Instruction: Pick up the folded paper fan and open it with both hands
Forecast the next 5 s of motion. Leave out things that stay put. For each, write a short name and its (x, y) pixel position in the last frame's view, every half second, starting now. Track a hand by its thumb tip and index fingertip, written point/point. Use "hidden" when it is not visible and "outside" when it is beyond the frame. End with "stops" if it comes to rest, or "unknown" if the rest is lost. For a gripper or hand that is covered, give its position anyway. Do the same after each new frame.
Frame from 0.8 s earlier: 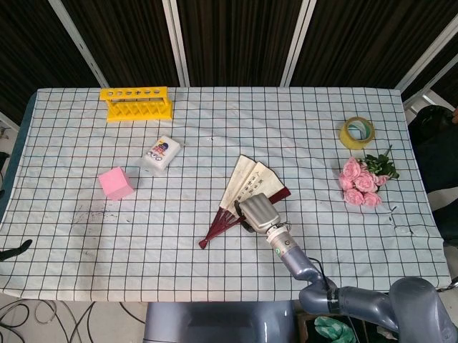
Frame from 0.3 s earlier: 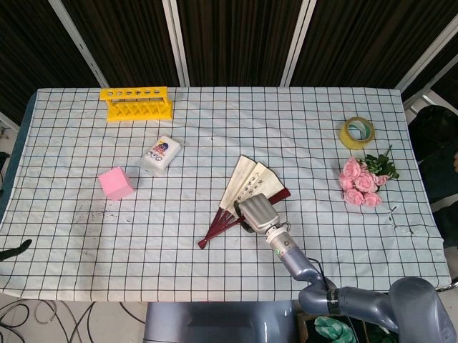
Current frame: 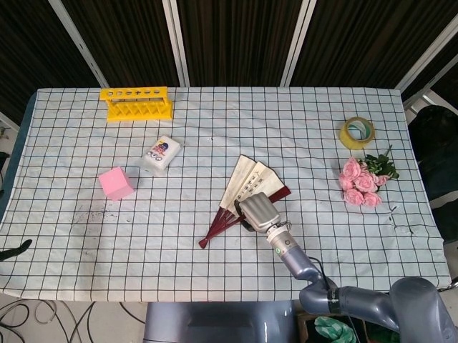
paper folding fan: (245, 194) (245, 192) (230, 183) (219, 183) (223, 182) (223, 177) (221, 170) (215, 162) (204, 154) (198, 153) (193, 153)
left robot hand: (31, 241)/(0, 199) (31, 241)/(0, 198) (28, 235)/(0, 188) (41, 211)/(15, 156) (79, 173)/(78, 133) (97, 177)/(99, 141) (115, 179)/(119, 148) (129, 173)/(132, 144) (142, 169)/(145, 141) (160, 170)/(163, 141) (177, 171)/(173, 145)
right robot hand: (242, 221)/(240, 215) (241, 219)/(240, 214) (231, 207)/(230, 202) (226, 188)/(223, 183) (224, 180)/(222, 176) (223, 175)/(221, 170) (221, 166)/(219, 161) (215, 154)/(213, 150) (205, 144)/(204, 140) (200, 143)/(199, 139) (195, 143)/(194, 139)

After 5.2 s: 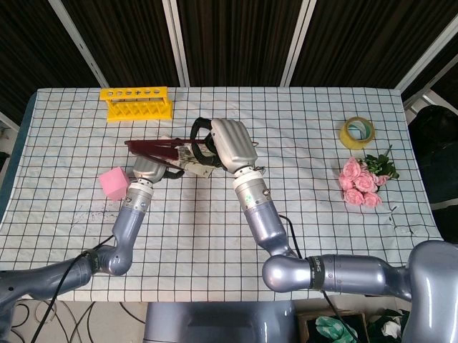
paper folding fan: (191, 154) (191, 153) (194, 150) (200, 149) (215, 149) (226, 148) (235, 148) (241, 148) (247, 150) (251, 159) (248, 173)
left robot hand: (183, 171)/(175, 148) (188, 170)/(178, 154) (181, 166)/(174, 154) (170, 157)/(167, 153) (163, 154)/(161, 150) (161, 153)/(158, 149) (160, 152)/(158, 149) (164, 152)/(162, 149) (169, 155)/(166, 152) (173, 167)/(171, 164) (174, 179)/(171, 176)
right robot hand: (193, 144)/(192, 139) (193, 144)/(192, 139) (201, 143)/(200, 138) (226, 141)/(224, 137) (259, 141)/(257, 137) (284, 142)/(283, 138) (303, 145)/(302, 140) (316, 148)/(315, 143) (324, 152)/(324, 149) (331, 170)/(330, 162) (330, 204)/(338, 158)

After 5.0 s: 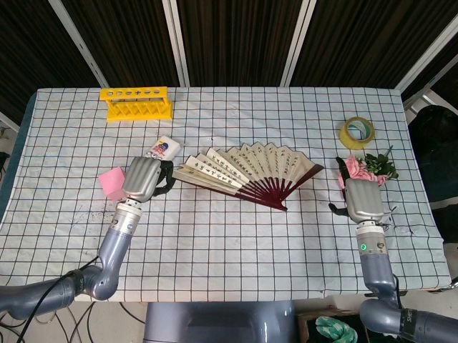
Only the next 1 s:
paper folding fan: (248, 173) (245, 177) (243, 183)
left robot hand: (174, 179)/(171, 176) (167, 190)/(166, 186) (155, 210)/(164, 174)
right robot hand: (330, 204)/(338, 158) (336, 226)/(339, 178) (336, 229)/(340, 179)

